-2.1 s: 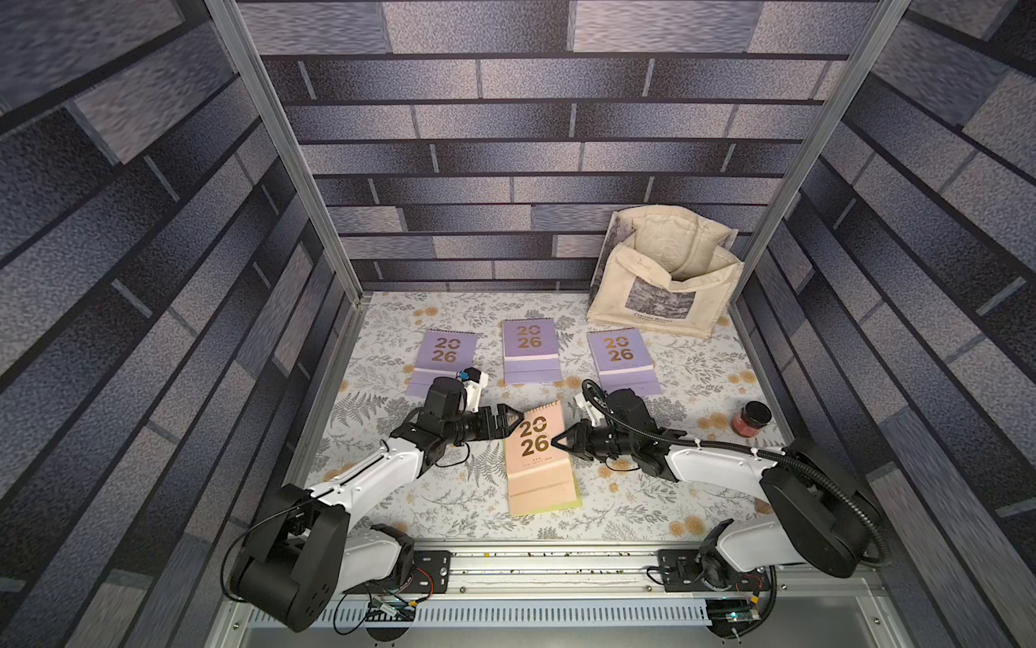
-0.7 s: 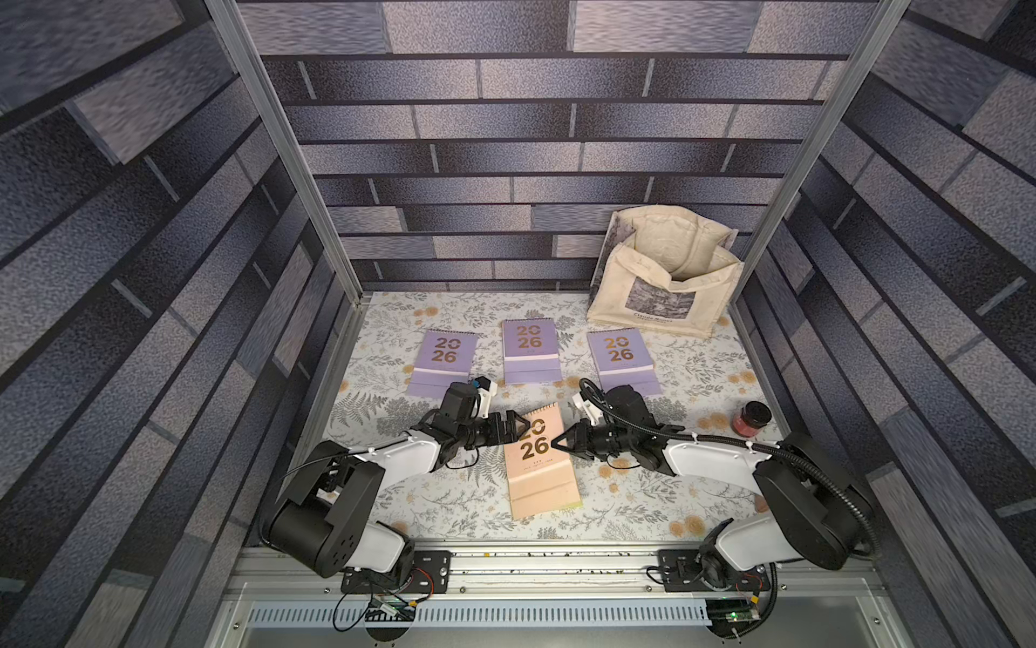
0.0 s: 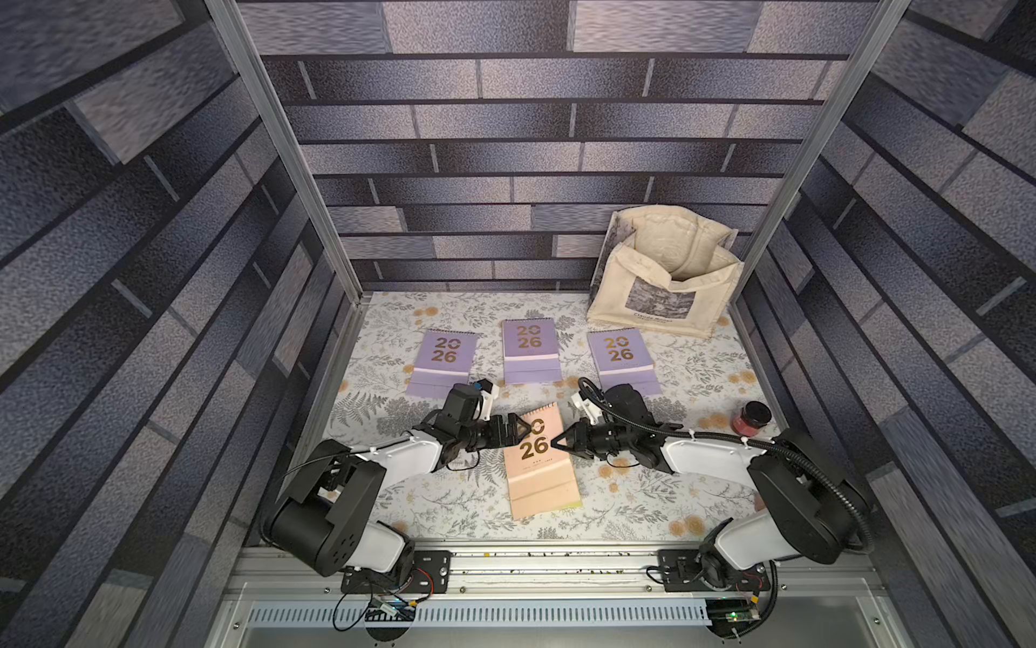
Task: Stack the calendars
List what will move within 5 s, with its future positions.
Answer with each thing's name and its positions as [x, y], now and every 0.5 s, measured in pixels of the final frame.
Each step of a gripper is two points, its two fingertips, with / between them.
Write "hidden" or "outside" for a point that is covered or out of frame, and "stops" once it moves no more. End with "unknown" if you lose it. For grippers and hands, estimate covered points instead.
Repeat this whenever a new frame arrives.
peach 2026 calendar: [539, 460] [541, 458] [542, 458] [542, 458] [542, 457] [543, 457] [545, 456] [550, 447] [560, 452] [556, 459] [547, 460]
robot's left gripper: [501, 435]/[530, 430] [504, 435]/[533, 431] [504, 434]/[533, 430] [508, 452]/[537, 450] [509, 460]/[539, 458] [508, 462]/[538, 460] [507, 461]/[537, 458] [508, 463]/[538, 460] [500, 446]/[530, 442] stops
robot's right gripper: [553, 442]/[556, 444] [555, 442]/[558, 444] [558, 443]/[560, 445] [558, 442]/[561, 443] [559, 440]/[562, 442] [557, 440]/[560, 442] [563, 441]/[566, 444] [564, 435]/[566, 437] [579, 435]/[581, 437] [576, 447]/[578, 449] [565, 448]/[567, 450]

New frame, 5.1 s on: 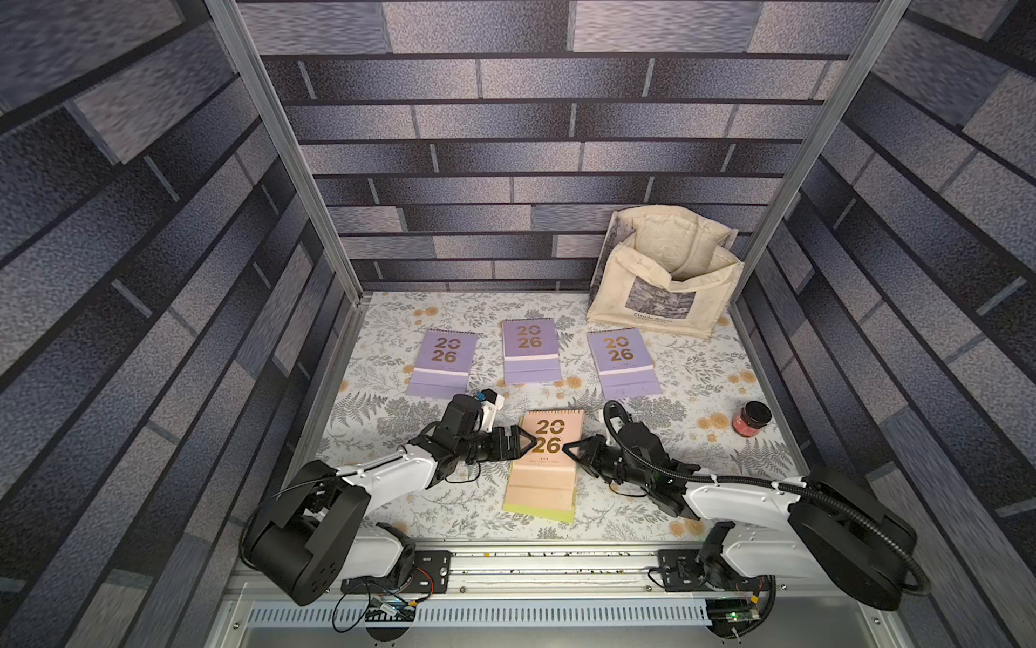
robot's left gripper: [507, 446]/[535, 442] [508, 444]/[536, 441] [508, 444]/[536, 440] [508, 444]/[536, 440] [509, 441]/[537, 438] [512, 439]/[539, 437] [516, 438]/[542, 437] [532, 445]/[556, 446] [536, 444]/[560, 445] [537, 445]/[561, 446] [528, 436]/[555, 437]
robot's right gripper: [564, 448]/[566, 451] [564, 451]/[566, 453] [561, 455]/[564, 457] [564, 457]/[566, 458] [563, 456]/[565, 457] [564, 455]/[567, 457] [564, 454]/[567, 457] [564, 455]/[566, 457] [565, 456]/[567, 458] [571, 461]/[583, 471] [566, 451]/[593, 469]

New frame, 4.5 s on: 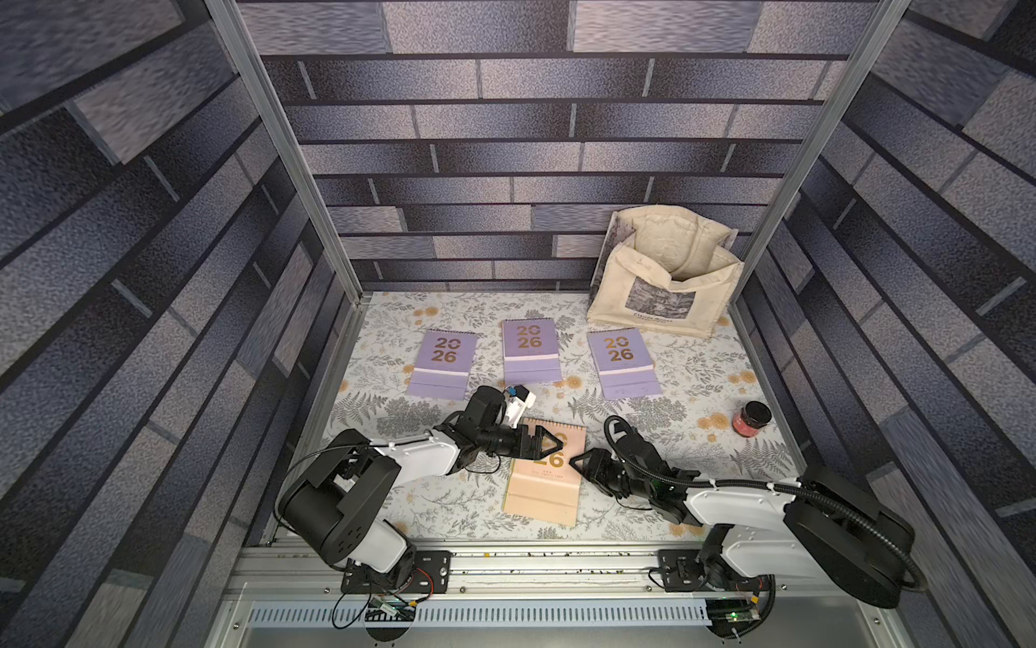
robot's left gripper: [537, 445]/[561, 446] [528, 436]/[555, 437] [502, 430]/[530, 426] stops
robot's right gripper: [571, 461]/[583, 471] [566, 451]/[593, 469] [560, 448]/[591, 465] [550, 443]/[580, 460] [547, 441]/[577, 460] [544, 439]/[575, 458] [555, 450]/[589, 467] [547, 450]/[583, 464] [541, 448]/[577, 461] stops

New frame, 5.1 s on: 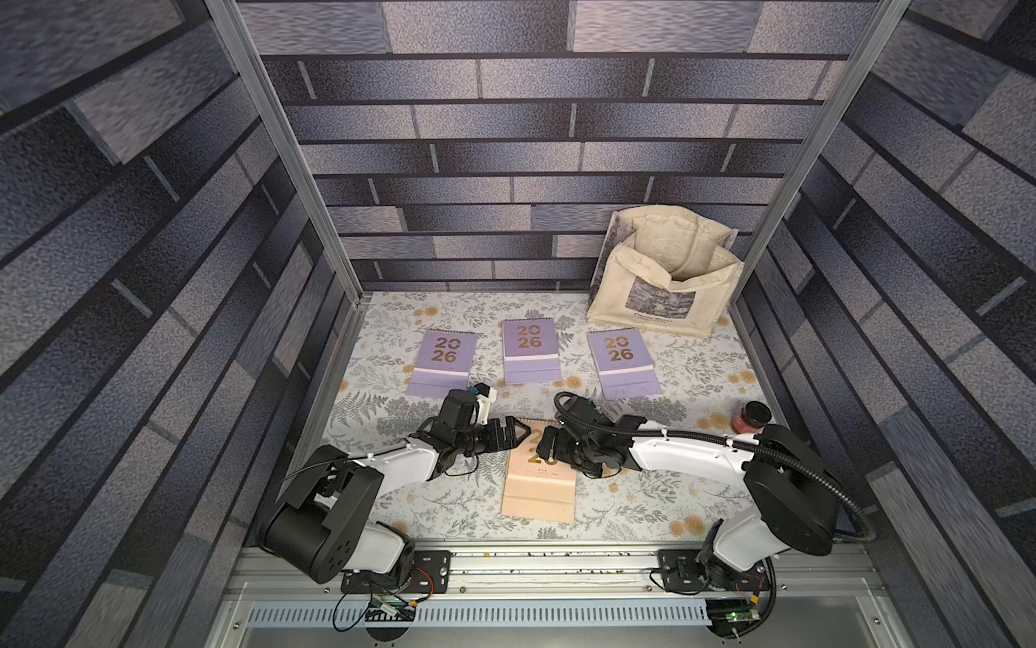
robot's left gripper: [502, 437]/[529, 431] [502, 436]/[529, 430] [502, 418]/[531, 414] [509, 372]/[543, 373] [520, 349]/[554, 351] [522, 344]/[555, 345] [556, 340]/[586, 339] [573, 351]/[600, 348] stops
robot's right gripper: [538, 450]/[574, 462] [538, 449]/[574, 462] [564, 428]/[600, 442] [625, 374]/[657, 394] [636, 341]/[666, 358] [628, 343]/[652, 358] [624, 351]/[647, 365] [617, 355]/[640, 367] [612, 357]/[634, 368] [618, 357]/[640, 370] [617, 354]/[633, 364]

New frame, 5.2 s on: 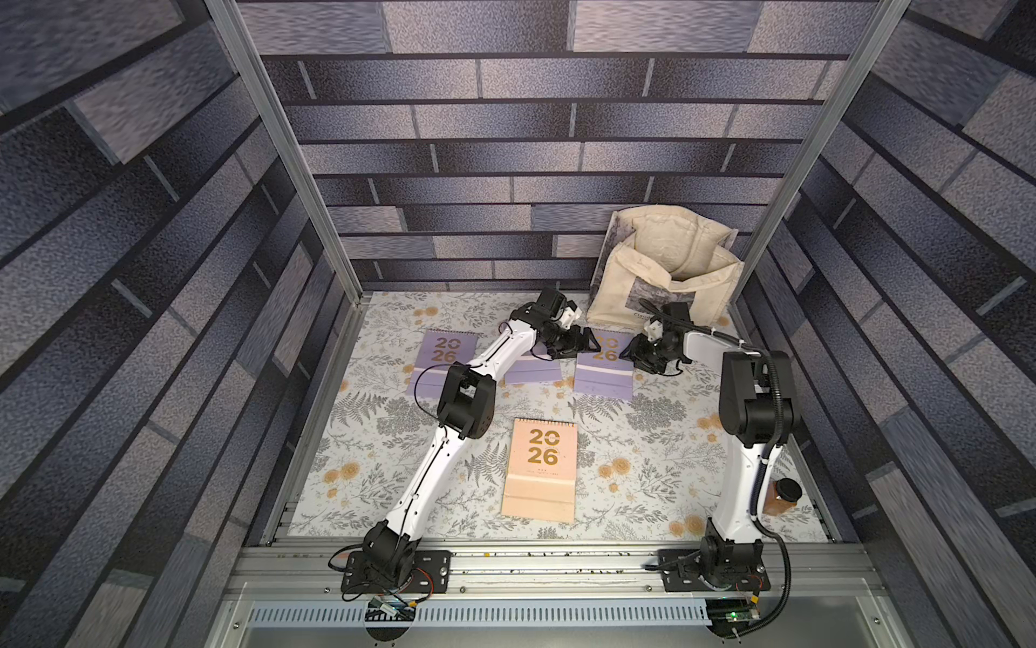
purple 2026 calendar: [605, 363] [602, 366] [605, 365] [610, 363] [609, 360] [588, 390] [562, 423] [542, 449] [545, 453] stops
robot's left gripper: [578, 355]/[601, 350] [577, 359]/[596, 354] [576, 364]/[594, 359] [587, 370]/[604, 366] [580, 355]/[599, 350] [528, 351]/[554, 347] [498, 381]/[526, 382] [487, 379]/[514, 381] [488, 385]/[515, 388] [490, 386]/[516, 389] [498, 389]/[523, 394]
robot's right gripper: [620, 356]/[631, 364] [625, 367]/[630, 371] [624, 357]/[629, 361] [610, 356]/[615, 360] [614, 353]/[617, 355] [594, 381]/[597, 382] [565, 428]/[568, 430] [548, 443]/[551, 445] [554, 447]/[557, 449] [547, 451]/[551, 453] [544, 454]/[547, 456]

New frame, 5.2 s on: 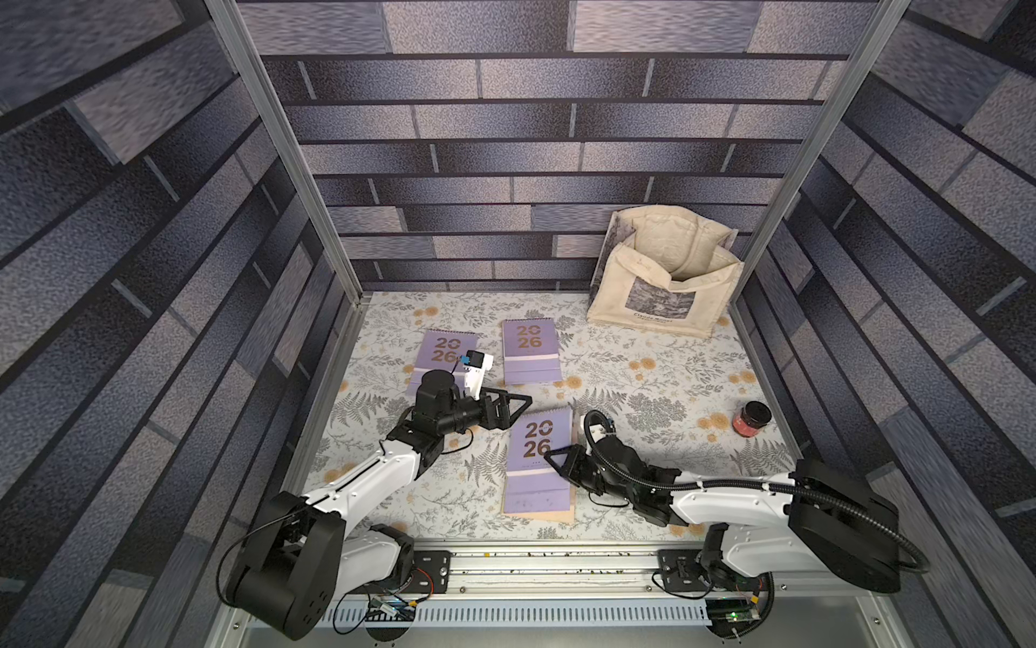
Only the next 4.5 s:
robot's left gripper: [508, 394]/[531, 401] [527, 411]/[548, 420] [534, 424]/[555, 432] [534, 429]/[556, 436] [533, 431]/[555, 437] [533, 431]/[555, 437] [521, 410]/[545, 418] [498, 448]/[523, 450] [500, 469]/[527, 471] [495, 480]/[523, 480]
robot's right gripper: [545, 455]/[548, 457] [546, 457]/[549, 458] [546, 457]/[549, 459] [547, 457]/[550, 459] [549, 464]/[562, 473] [556, 462]/[576, 473] [564, 448]/[592, 463] [552, 439]/[581, 453] stops

